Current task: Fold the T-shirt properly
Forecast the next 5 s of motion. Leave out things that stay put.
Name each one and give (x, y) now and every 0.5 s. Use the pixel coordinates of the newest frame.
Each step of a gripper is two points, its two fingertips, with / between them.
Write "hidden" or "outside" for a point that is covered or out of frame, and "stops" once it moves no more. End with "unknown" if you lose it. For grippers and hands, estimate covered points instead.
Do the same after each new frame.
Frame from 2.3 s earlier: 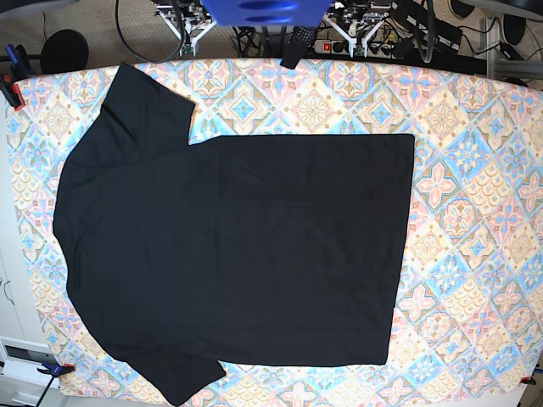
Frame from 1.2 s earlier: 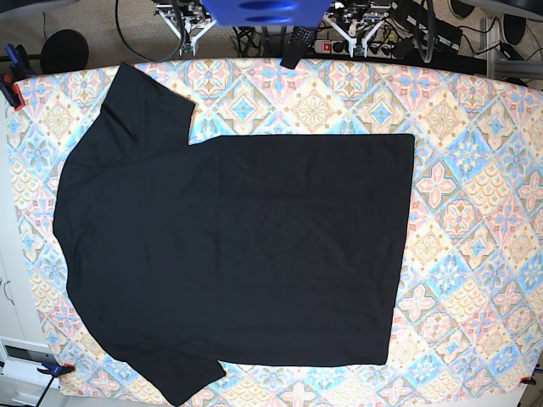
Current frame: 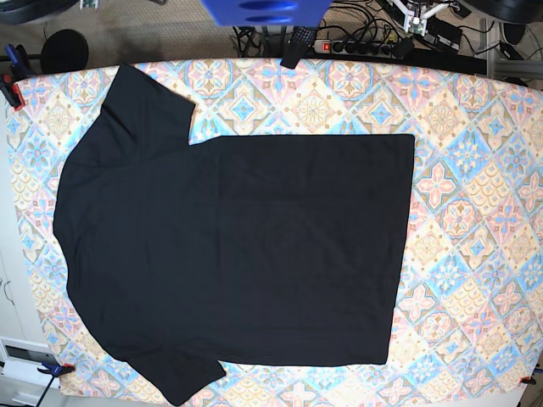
black T-shirt: (225, 242) (225, 242) (225, 242) (225, 242) (225, 241) (225, 241) (225, 240) (225, 240) (226, 240) (225, 206) (225, 196)
robot's left gripper: (402, 16)/(401, 16) (405, 80)/(403, 80) (387, 127)/(372, 131) (394, 126)/(383, 136) (385, 145)/(380, 150) (380, 141)/(380, 141) (380, 138)/(379, 138) (380, 138)/(379, 138) (379, 137)/(379, 138) (383, 110)/(383, 110) (390, 90)/(390, 91)
robot's right gripper: outside (77, 34)/(76, 34) (84, 69)/(83, 69) (85, 70)/(84, 70) (85, 75)/(84, 74) (98, 105)/(85, 100) (116, 93)/(103, 89) (129, 92)/(116, 88) (147, 92)/(145, 91) (124, 43)/(123, 43) (93, 63)/(92, 63)

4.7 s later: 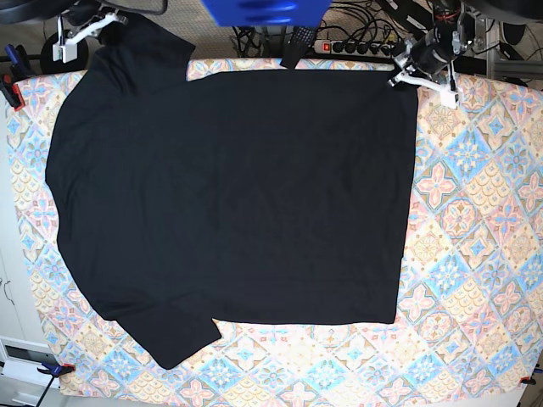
black T-shirt: (225, 192) (226, 202) (227, 226) (227, 233) (227, 234) (227, 234) (227, 234) (227, 234) (227, 234) (229, 231) (235, 220)
robot's left gripper: (391, 83)/(390, 83) (390, 123)/(389, 123) (389, 176)/(389, 177) (390, 208)/(389, 209) (393, 191)/(380, 208) (402, 151)/(386, 173) (397, 150)/(384, 174) (381, 174)/(381, 176) (380, 171)/(379, 172) (380, 165)/(379, 166) (392, 133)/(391, 134)
robot's right gripper: (120, 33)/(120, 33) (93, 77)/(92, 77) (92, 159)/(91, 159) (110, 201)/(109, 200) (104, 214)/(92, 212) (100, 142)/(87, 142) (102, 137)/(89, 137) (101, 106)/(90, 103) (112, 135)/(98, 128) (113, 152)/(106, 148) (102, 113)/(98, 111)

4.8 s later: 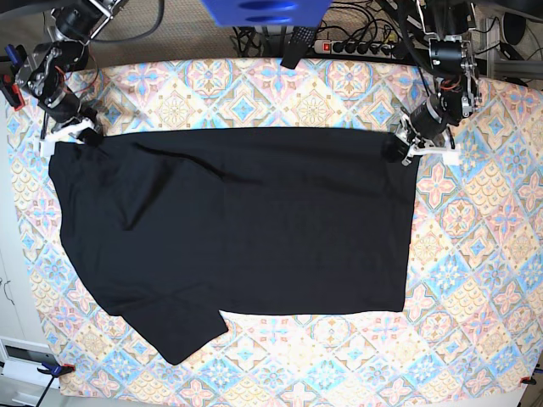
black T-shirt: (231, 226) (242, 213) (244, 212) (245, 209) (244, 194) (256, 187) (263, 184) stops
robot's left gripper: (385, 148)/(385, 149) (394, 127)/(393, 128) (400, 127)/(399, 128) (402, 126)/(401, 127) (406, 107)/(405, 108) (422, 104)/(421, 105) (427, 94)/(426, 95) (428, 88)/(411, 94) (477, 131)/(446, 146) (476, 190)/(457, 215) (463, 226)/(448, 243)
robot's right gripper: (104, 129)/(100, 127) (100, 110)/(91, 106) (94, 144)/(82, 136) (88, 128)/(87, 127) (72, 78)/(71, 77) (61, 75)/(60, 74) (55, 82)/(53, 82) (59, 93)/(50, 91) (65, 146)/(51, 146) (94, 208)/(80, 211) (106, 226)/(91, 228)

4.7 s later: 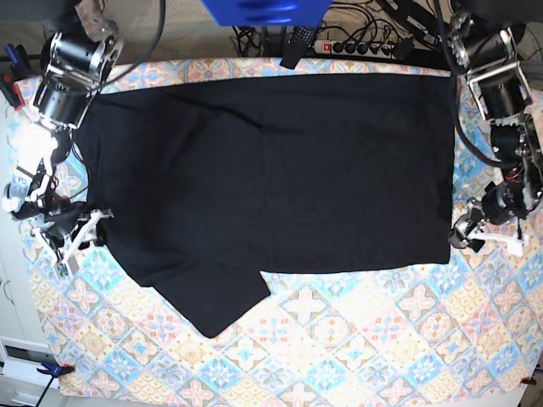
robot's left gripper: (467, 217)/(450, 237) (459, 232)/(443, 248) (427, 236)/(409, 249) (465, 224)/(449, 240) (454, 218)/(438, 233) (417, 227)/(416, 228) (405, 211)/(404, 212) (405, 198)/(404, 198) (400, 190)/(399, 190) stops
robot's right gripper: (103, 228)/(89, 231) (105, 240)/(90, 242) (110, 241)/(96, 243) (142, 260)/(120, 263) (150, 258)/(126, 260) (135, 255)/(111, 257) (128, 240)/(104, 247) (130, 223)/(106, 228) (126, 224)/(115, 228) (124, 236)/(118, 238) (120, 243)/(119, 243)

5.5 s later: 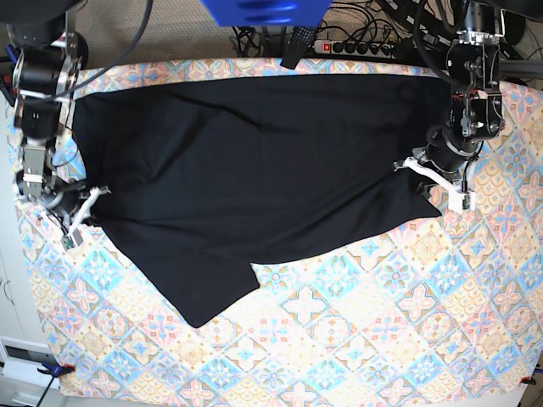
black T-shirt: (253, 173) (254, 172) (254, 171) (254, 171) (254, 171) (252, 167) (249, 154) (246, 142) (244, 134) stops
robot's left gripper: (414, 184)/(413, 185) (430, 175)/(428, 176) (426, 178)/(424, 178) (426, 179)/(425, 179) (426, 179)/(425, 179) (428, 179)/(427, 179) (435, 176)/(434, 176) (438, 157)/(437, 157) (423, 133)/(422, 133) (422, 138)/(411, 139) (435, 162)/(424, 164)
robot's right gripper: (95, 213)/(94, 214) (61, 192)/(60, 193) (102, 225)/(89, 230) (114, 228)/(101, 233) (123, 229)/(121, 230) (110, 241)/(108, 242) (83, 197)/(82, 198) (77, 166)/(75, 167) (73, 157)/(71, 158) (55, 179)/(41, 185) (109, 220)/(96, 229)

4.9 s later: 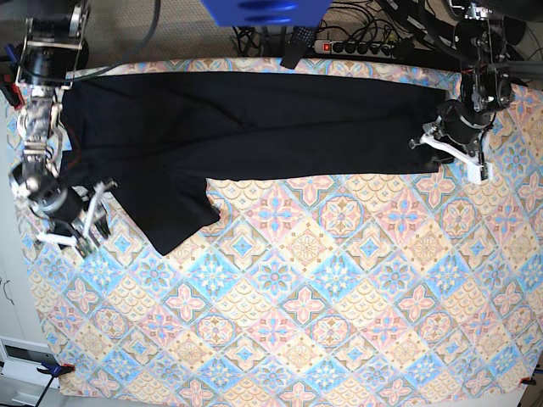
black T-shirt: (244, 134) (244, 134) (244, 134) (244, 134) (244, 134) (244, 134) (245, 133) (245, 130) (249, 125) stops
robot's left gripper: (434, 157)/(422, 160) (433, 168)/(422, 172) (428, 164)/(417, 168) (427, 164)/(416, 168) (427, 164)/(416, 168) (427, 164)/(416, 168) (428, 167)/(417, 171) (428, 169)/(417, 173) (427, 163)/(417, 167) (438, 158)/(426, 162) (454, 128)/(428, 124)
robot's right gripper: (101, 221)/(88, 230) (131, 217)/(119, 225) (160, 202)/(145, 210) (159, 207)/(145, 214) (142, 209)/(128, 216) (154, 197)/(140, 206) (148, 203)/(146, 204) (118, 183)/(116, 185) (109, 110)/(107, 112) (96, 103)/(82, 113) (88, 120)/(73, 130)

